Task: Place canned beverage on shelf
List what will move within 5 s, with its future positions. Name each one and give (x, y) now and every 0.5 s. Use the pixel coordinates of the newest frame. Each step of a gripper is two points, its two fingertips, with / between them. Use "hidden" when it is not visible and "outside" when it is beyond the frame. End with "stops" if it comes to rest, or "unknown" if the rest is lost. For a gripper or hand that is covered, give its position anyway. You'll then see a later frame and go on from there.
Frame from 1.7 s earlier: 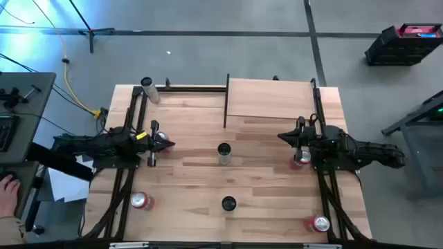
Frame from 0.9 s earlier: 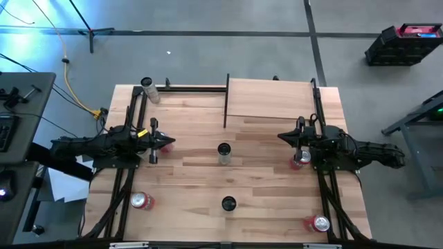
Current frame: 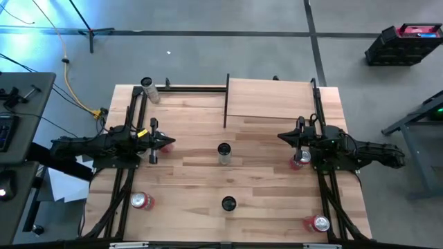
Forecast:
robot's right gripper: (277, 135)/(277, 135) (277, 135)/(277, 135) (277, 135)/(277, 135) (277, 135)/(277, 135) (281, 132)/(281, 132) (277, 131)/(277, 131) (288, 142)/(288, 142) (301, 153)/(305, 145) (300, 161)/(310, 146) (297, 164)/(307, 150) (297, 159)/(310, 148)

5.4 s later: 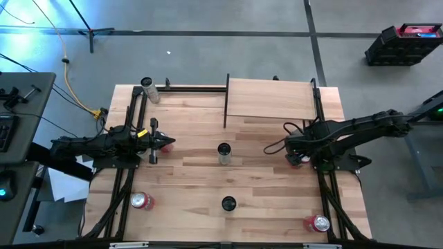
red soda can: (300, 158) (296, 160) (294, 160) (278, 148) (258, 113) (272, 95) (290, 98) (302, 106) (300, 105) stops
robot's right gripper: (294, 160)/(308, 152) (290, 164)/(302, 155) (291, 166)/(300, 157) (282, 149)/(288, 137) (261, 116)/(264, 102) (275, 96)/(280, 82) (297, 105)/(302, 91) (308, 113)/(312, 99) (304, 109)/(307, 96) (299, 108)/(304, 93) (302, 105)/(308, 89)

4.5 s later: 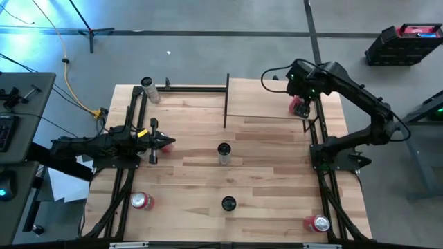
robot's right gripper: (299, 108)/(304, 93) (302, 105)/(308, 89) (302, 106)/(308, 90) (301, 99)/(309, 83) (288, 107)/(294, 91) (280, 161)/(279, 142) (281, 214)/(279, 194) outside/(285, 235) outside/(305, 238) (321, 242)/(320, 220) (321, 233)/(323, 212)

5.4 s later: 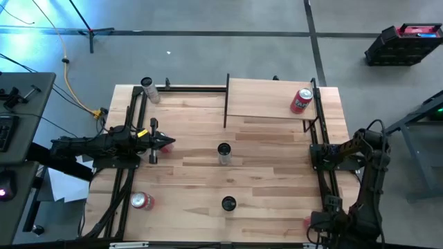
red soda can: (316, 223) (316, 223) (316, 223) (316, 223) hidden hidden (278, 193) (259, 135) (267, 87) (270, 78) (275, 81)
robot's right gripper: (321, 234)/(323, 212) (320, 234)/(322, 212) (318, 231)/(322, 211) (318, 234)/(321, 214) (319, 232)/(321, 215) (309, 223)/(311, 208) (293, 205)/(293, 188) (263, 147)/(263, 130) (274, 85)/(280, 71) (273, 83)/(278, 70) (278, 93)/(283, 82)

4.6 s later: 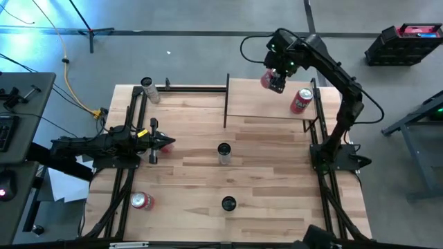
red soda can: (271, 77) (276, 82) (282, 86) (287, 91) (288, 89) (288, 89) (289, 88) (291, 87) (294, 86) (296, 86) (297, 86)
robot's right gripper: (273, 83)/(279, 71) (281, 92)/(286, 81) (287, 95)/(293, 83) (289, 93)/(296, 80) (293, 90)/(301, 76) (282, 82)/(290, 68) (285, 86)/(292, 71) (289, 83)/(297, 68) (290, 75)/(300, 61) (291, 75)/(301, 61) (294, 74)/(304, 60)

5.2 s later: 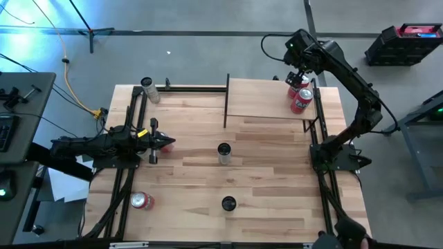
robot's right gripper: (295, 75)/(304, 60) (295, 81)/(306, 67) (298, 80)/(308, 67) (293, 80)/(303, 66) (281, 98)/(288, 82) (291, 106)/(297, 90) (300, 100)/(310, 83) (295, 106)/(302, 89) (292, 100)/(302, 85) (289, 80)/(302, 67) (293, 78)/(308, 71)

